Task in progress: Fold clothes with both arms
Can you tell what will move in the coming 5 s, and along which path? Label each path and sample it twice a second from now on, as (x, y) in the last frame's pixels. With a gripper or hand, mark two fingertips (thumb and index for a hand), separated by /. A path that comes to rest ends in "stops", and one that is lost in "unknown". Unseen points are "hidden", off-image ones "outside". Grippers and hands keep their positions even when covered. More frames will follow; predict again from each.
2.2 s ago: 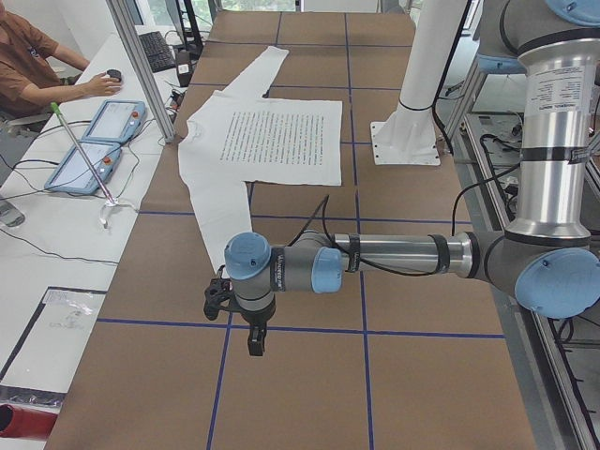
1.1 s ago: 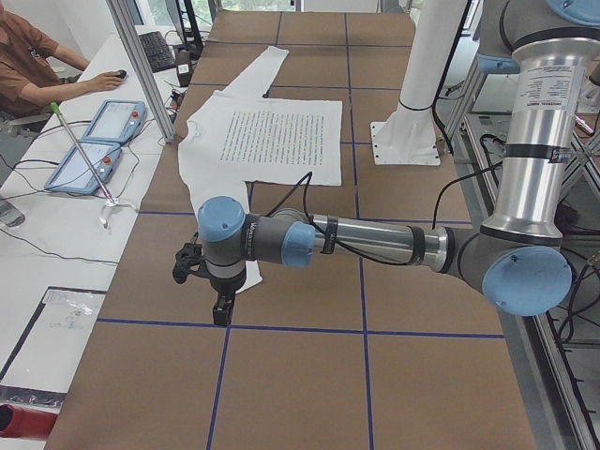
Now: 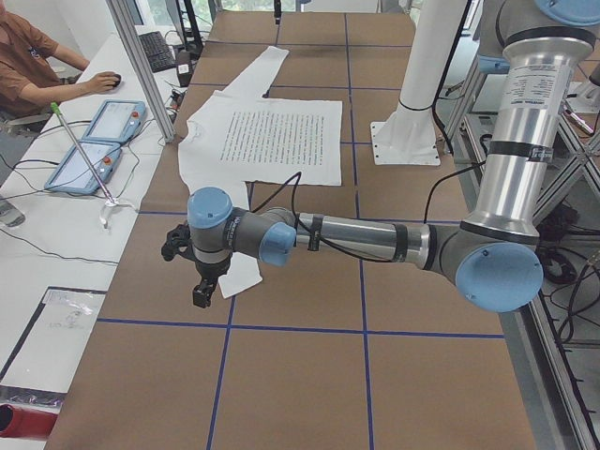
person's hand: (109, 75)/(120, 78) (110, 79)/(121, 82) (114, 79)/(125, 81) (113, 80)/(124, 83) (112, 80)/(124, 84) (112, 80)/(124, 84) (112, 80)/(125, 84) (112, 80)/(125, 84) (105, 78)/(116, 84) (80, 74)/(87, 81) (64, 71)/(68, 79)
robot's left gripper: (206, 303)/(222, 274) (213, 292)/(227, 263) (215, 289)/(229, 259) stops
robot's right gripper: (278, 25)/(277, 18) (277, 43)/(277, 37) (276, 50)/(275, 43) (275, 50)/(275, 42) (277, 51)/(276, 43) (277, 52)/(277, 43) (277, 52)/(277, 44) (275, 50)/(275, 49) (271, 48)/(271, 48) (260, 47)/(260, 47) (242, 58)/(242, 58)

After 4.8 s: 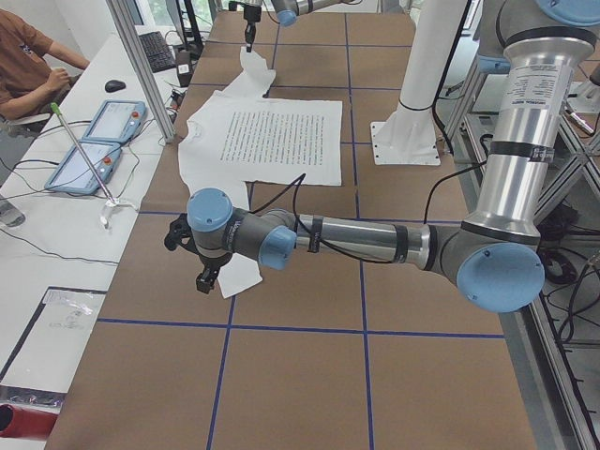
robot's left gripper: (211, 286)/(227, 257) (210, 288)/(227, 259) (211, 291)/(226, 262) (211, 292)/(226, 263) (209, 292)/(225, 263) (208, 292)/(224, 263) (207, 292)/(222, 262) (203, 297)/(215, 267) (217, 286)/(222, 259) (232, 292)/(233, 267) (233, 303)/(235, 278)
robot's right gripper: (249, 53)/(249, 53) (230, 59)/(230, 59) (229, 78)/(229, 78) (232, 112)/(232, 112) (232, 132)/(232, 132) (228, 140)/(229, 139) (227, 143)/(234, 138) (234, 140)/(243, 133) (234, 118)/(242, 107) (239, 84)/(245, 73) (243, 73)/(248, 63)

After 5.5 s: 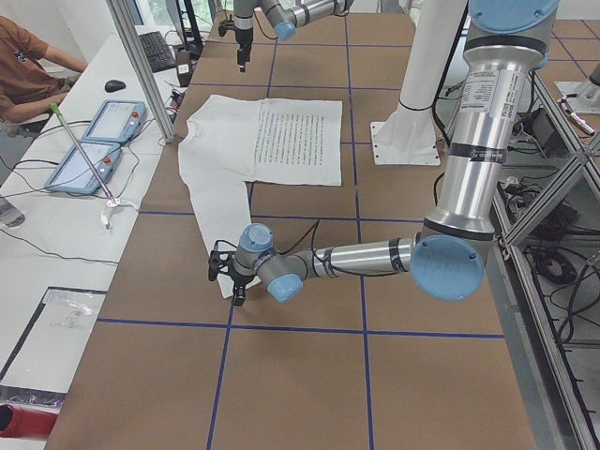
white long-sleeved printed shirt: (248, 160) (248, 160) (248, 160) (248, 160) (248, 160) (248, 160) (248, 159) (249, 157) (250, 152) (252, 147) (255, 142)
robot's left gripper: (234, 302)/(236, 279) (234, 298)/(235, 281) (234, 295)/(235, 285) (234, 293)/(234, 287) (234, 292)/(234, 287) (234, 288)/(234, 287) (233, 279)/(233, 278) (232, 244)/(232, 244) (223, 196)/(222, 196) (224, 134)/(224, 133) (235, 71)/(235, 71)
robot's right gripper: (243, 73)/(248, 63) (244, 73)/(248, 63) (244, 73)/(248, 63) (244, 73)/(248, 63) (244, 73)/(248, 63) (244, 72)/(248, 62) (245, 69)/(249, 60) (249, 62)/(254, 53) (259, 53)/(262, 43) (271, 46)/(273, 36) (276, 44)/(278, 34)

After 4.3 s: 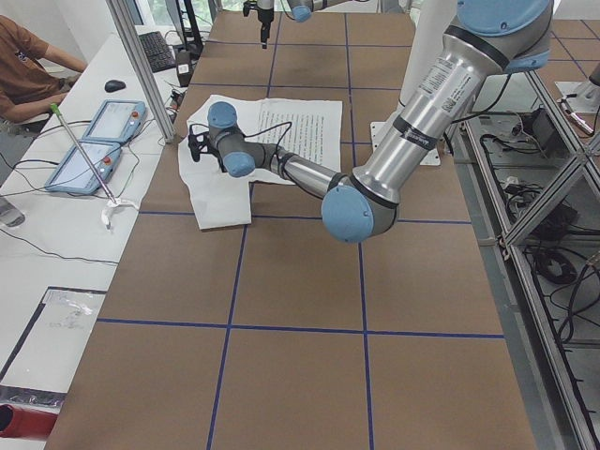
white long-sleeved printed shirt: (250, 150) (254, 144) (257, 139) stops
robot's left gripper: (222, 165)/(222, 165) (227, 93)/(227, 93) (243, 66)/(243, 65) (249, 75)/(248, 75) (261, 83)/(261, 82) (266, 89)/(263, 78) (260, 98)/(256, 78) (263, 115)/(262, 95) (272, 135)/(276, 114) (275, 146)/(280, 126) (276, 147)/(281, 127)
robot's right gripper: (265, 49)/(268, 39) (274, 44)/(276, 34) (276, 44)/(278, 34) (275, 45)/(278, 35) (275, 45)/(278, 35) (274, 46)/(276, 35) (272, 48)/(275, 39) (289, 56)/(292, 47) (315, 80)/(319, 71) (338, 100)/(340, 90) (339, 106)/(339, 95)

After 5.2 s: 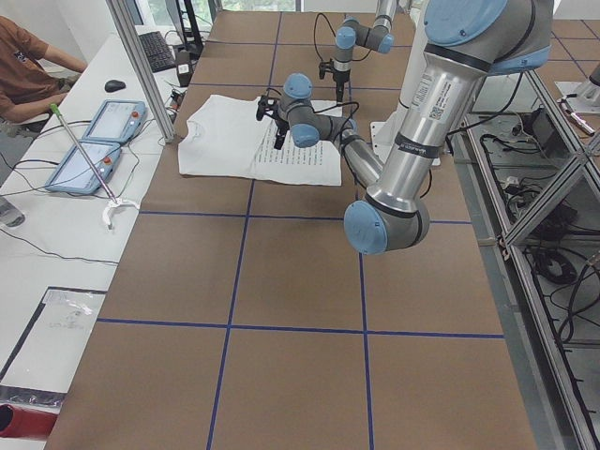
robot's left gripper: (276, 147)/(281, 127) (276, 147)/(281, 127) (276, 148)/(281, 128) (276, 148)/(281, 128) (276, 148)/(281, 128) (283, 161)/(286, 141) (314, 176)/(312, 157) (332, 180)/(328, 164) (335, 181)/(332, 166) (336, 184)/(333, 171) (335, 184)/(333, 174)
robot's right gripper: (338, 107)/(339, 96) (339, 107)/(339, 97) (339, 107)/(339, 98) (339, 105)/(339, 103) (338, 104)/(338, 103) (333, 98)/(333, 98) (325, 94)/(325, 94) (323, 92)/(323, 91) stops

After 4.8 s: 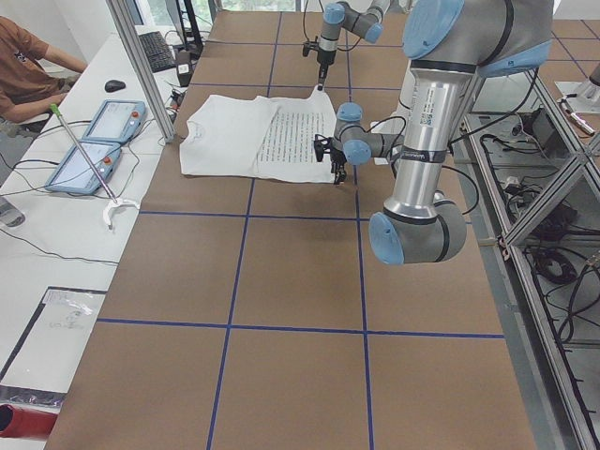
white long-sleeved printed shirt: (261, 137) (261, 137) (261, 137) (261, 136) (261, 135) (272, 133) (284, 131) (294, 130) (288, 131) (282, 133) (277, 135)
robot's left gripper: (336, 184)/(333, 173) (336, 184)/(334, 175) (338, 184)/(336, 176) (338, 180)/(337, 178) (339, 171)/(338, 171) (342, 160)/(342, 160) (356, 151)/(356, 150) (382, 132)/(382, 131) (369, 135)/(369, 135) (329, 138)/(328, 137) (302, 143)/(302, 143)
robot's right gripper: (320, 91)/(320, 90) (319, 89)/(320, 89) (319, 88)/(319, 88) (318, 88)/(319, 88) (318, 87)/(318, 87) (321, 77)/(321, 77) (341, 63)/(341, 63) (357, 58)/(357, 58) (340, 60)/(340, 60) (311, 62)/(311, 62) (292, 62)/(292, 62)

